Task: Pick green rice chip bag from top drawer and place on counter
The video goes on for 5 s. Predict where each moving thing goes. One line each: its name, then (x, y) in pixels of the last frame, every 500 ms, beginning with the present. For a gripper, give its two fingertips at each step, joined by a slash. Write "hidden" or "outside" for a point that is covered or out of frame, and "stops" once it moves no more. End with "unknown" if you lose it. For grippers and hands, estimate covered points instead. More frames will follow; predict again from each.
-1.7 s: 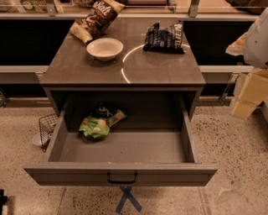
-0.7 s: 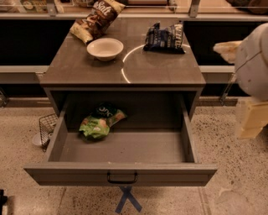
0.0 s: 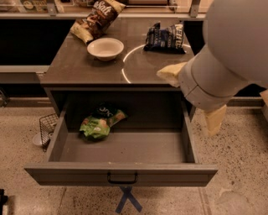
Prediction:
robot gripper: (157, 73)/(211, 135) (146, 88)/(204, 134) (141, 93)/(201, 133) (124, 92)/(177, 132) (105, 93)/(153, 131) (92, 95)/(137, 130) (92, 100)/(134, 132) (92, 104)/(131, 134) (88, 106)/(127, 132) (82, 109)/(122, 130) (78, 114)/(115, 131)

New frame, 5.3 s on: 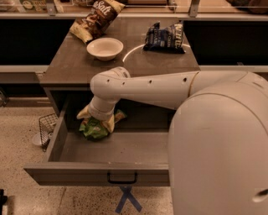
green rice chip bag: (101, 121) (97, 121) (96, 123) (103, 121) (111, 114) (121, 96) (131, 79) (149, 66) (159, 52) (156, 55) (152, 56)
robot gripper: (77, 117)/(111, 132) (82, 123)/(102, 132) (85, 125)/(98, 133) (91, 119)/(102, 130) (97, 111)/(108, 123) (108, 89)/(119, 102) (119, 66)/(129, 80) (136, 52)/(148, 65) (145, 41)/(157, 53) (145, 45)/(156, 56) (140, 47)/(151, 59)

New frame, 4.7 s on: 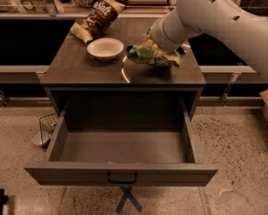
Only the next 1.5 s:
green rice chip bag: (154, 55) (151, 56) (147, 56) (147, 56)
robot gripper: (143, 46)/(154, 58) (139, 48)/(150, 59) (135, 39)/(155, 66) (145, 18)/(165, 70)

